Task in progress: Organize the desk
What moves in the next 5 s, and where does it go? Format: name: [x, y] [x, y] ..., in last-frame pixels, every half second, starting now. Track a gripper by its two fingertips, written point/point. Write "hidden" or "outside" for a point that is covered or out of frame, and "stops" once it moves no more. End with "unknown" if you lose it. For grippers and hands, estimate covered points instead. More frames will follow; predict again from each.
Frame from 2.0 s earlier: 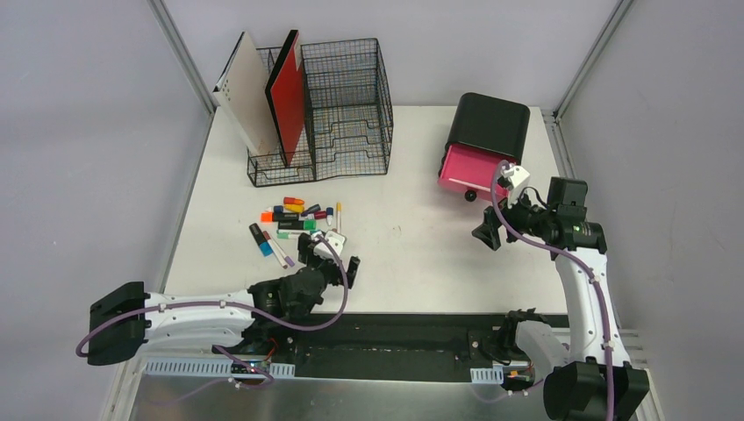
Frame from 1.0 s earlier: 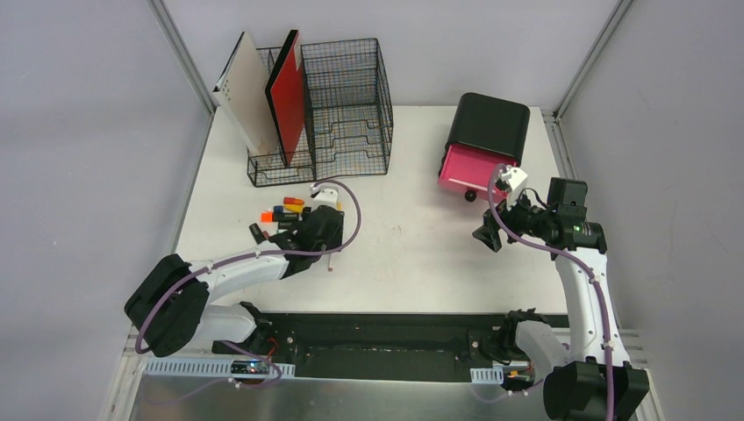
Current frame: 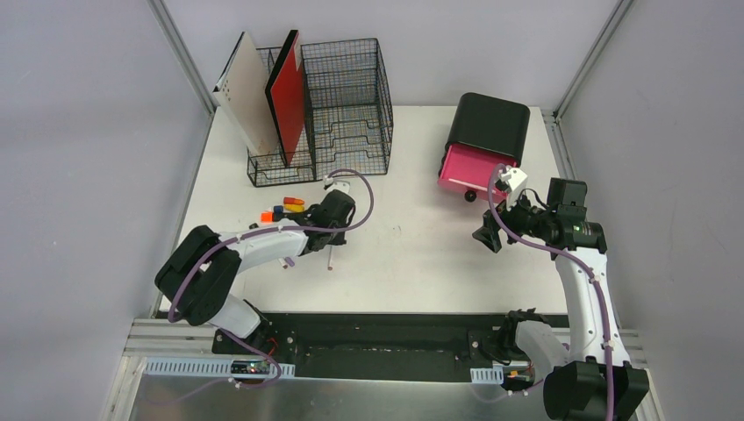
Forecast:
white marker with brown cap: [330, 248] [330, 248] [330, 248] [333, 246] [338, 247] [372, 240] [406, 233] [445, 231] [458, 230] [459, 228] [467, 219]
robot's left gripper: [334, 232]/[339, 233] [328, 236]/[334, 237] [327, 238]/[334, 239] [339, 232]/[340, 232] [333, 240]/[334, 240] [331, 234]/[332, 234] [384, 221]/[385, 221] [453, 216]/[454, 216] [463, 215]/[464, 216] [456, 211]/[467, 219] [396, 212]/[423, 236]
robot's right gripper: [474, 233]/[494, 213] [474, 234]/[494, 213] [474, 234]/[494, 213] [474, 234]/[494, 214] [471, 236]/[489, 216] [459, 242]/[472, 223] [456, 242]/[461, 222] [456, 240]/[458, 221] [456, 233]/[456, 226] stops

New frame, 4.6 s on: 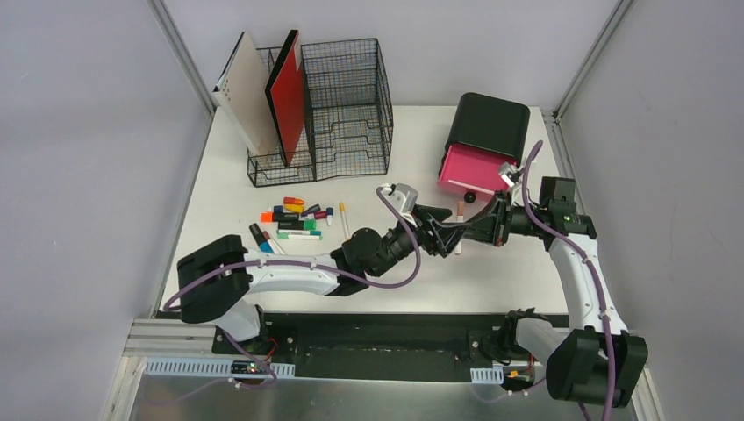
white marker with brown cap: [459, 228] [469, 215] [479, 203] [490, 172] [485, 171] [475, 185] stops
robot's left gripper: [452, 210]/[469, 223] [368, 223]/[397, 244] [318, 241]/[350, 252] [320, 240]/[353, 250] [320, 239]/[353, 248] [320, 239]/[354, 248] [320, 239]/[354, 249] [318, 230]/[351, 237] [329, 227]/[351, 231] [342, 226]/[354, 228] [349, 226]/[350, 227]
robot's right gripper: [455, 230]/[455, 230] [462, 229]/[462, 228] [472, 217]/[472, 217] [491, 168]/[492, 168] [491, 164]/[498, 159] [478, 185]/[491, 174] [472, 228]/[484, 216] stops

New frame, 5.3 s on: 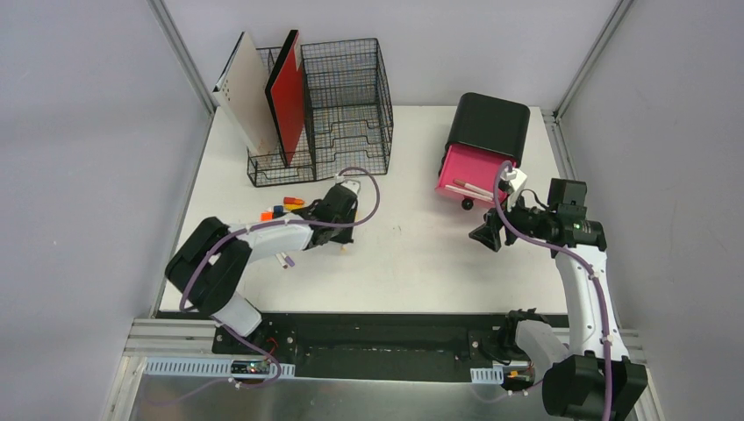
white marker with yellow cap: [343, 231] [366, 247] [373, 264] [382, 272] [391, 280] [396, 284] [394, 283] [401, 272] [443, 216] [462, 198] [473, 190]
robot's left gripper: [349, 234]/[350, 234] [363, 252]/[364, 253] [368, 269]/[369, 271] [386, 290]/[387, 291] [389, 288]/[389, 289] [389, 286]/[389, 287] [391, 284]/[392, 286] [380, 262]/[397, 295] [370, 258]/[391, 290] stops
robot's right gripper: [470, 233]/[483, 218] [460, 237]/[469, 221] [443, 256]/[446, 238] [422, 276]/[413, 247] [423, 293]/[411, 263] [414, 291]/[407, 273] [411, 282]/[410, 280] [417, 275]/[416, 273] [460, 224]/[461, 221] [492, 190]/[495, 189] [484, 191]/[506, 181]

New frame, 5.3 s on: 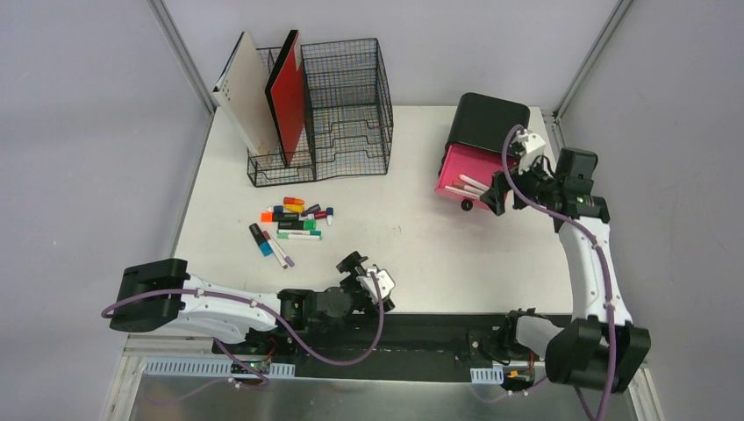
robot's left gripper: [369, 256]/[390, 287] [360, 246]/[385, 274] [328, 236]/[361, 251] [293, 244]/[318, 239] [290, 249]/[303, 243] [290, 251]/[304, 244] [289, 252]/[304, 244] [286, 255]/[303, 246] [282, 254]/[298, 244] [278, 258]/[293, 250] [279, 256]/[290, 249]
robot's right gripper: [482, 196]/[509, 181] [472, 222]/[494, 200] [473, 225]/[494, 202] [472, 226]/[494, 203] stops

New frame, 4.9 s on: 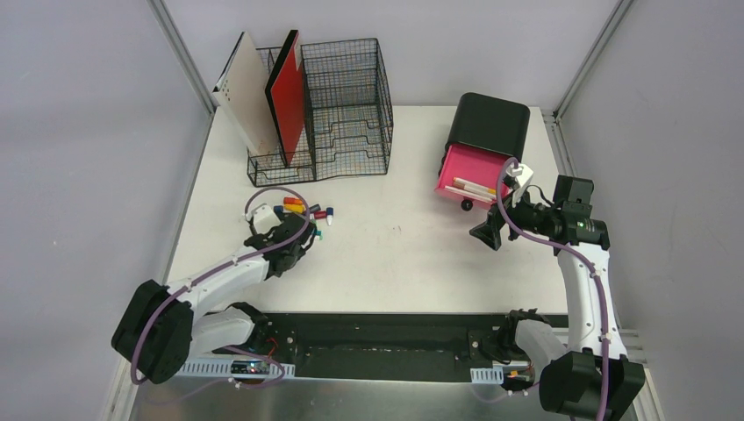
white marker with lavender cap: hidden hidden [285, 250] [300, 241] [355, 241] [411, 242] [447, 242] [452, 243] [454, 244] [465, 240] [488, 196]
robot's left gripper: [280, 256]/[290, 250] [279, 253]/[285, 248] [284, 249]/[285, 248] [300, 241]/[301, 241] [356, 238]/[357, 238] [423, 239]/[424, 240] [448, 244]/[449, 244] [450, 240]/[456, 247] [404, 225]/[431, 251] [342, 238]/[371, 259] [348, 236]/[377, 255]
robot's right gripper: [471, 230]/[490, 207] [471, 230]/[490, 208] [471, 231]/[490, 208] [468, 233]/[485, 209] [456, 250]/[461, 226] [455, 246]/[456, 225] [454, 239]/[454, 223] [452, 231]/[452, 230] [454, 234]/[454, 232] [462, 233]/[463, 231] [488, 185]/[489, 184]

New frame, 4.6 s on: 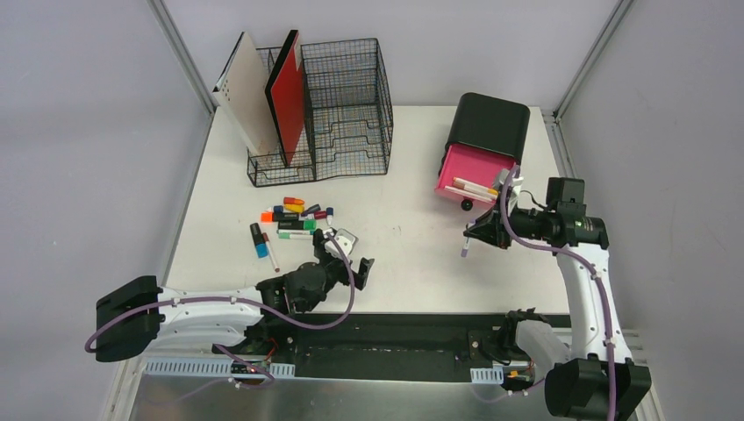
white marker with lavender cap: [467, 238] [495, 181] [487, 170] [482, 173] [479, 178] stops
robot's left gripper: [343, 237]/[373, 257] [350, 235]/[378, 254] [348, 235]/[375, 254] [348, 235]/[375, 253] [346, 235]/[374, 253] [326, 226]/[358, 235] [289, 242]/[312, 237] [272, 252]/[288, 244] [269, 258]/[282, 250] [272, 253]/[280, 248] [278, 247]/[279, 247]
robot's right gripper: [465, 230]/[466, 228] [492, 170]/[493, 169] [481, 160]/[482, 158] [480, 162]/[488, 155] [477, 176]/[492, 167] [465, 229]/[477, 218] [472, 230]/[486, 216] stops

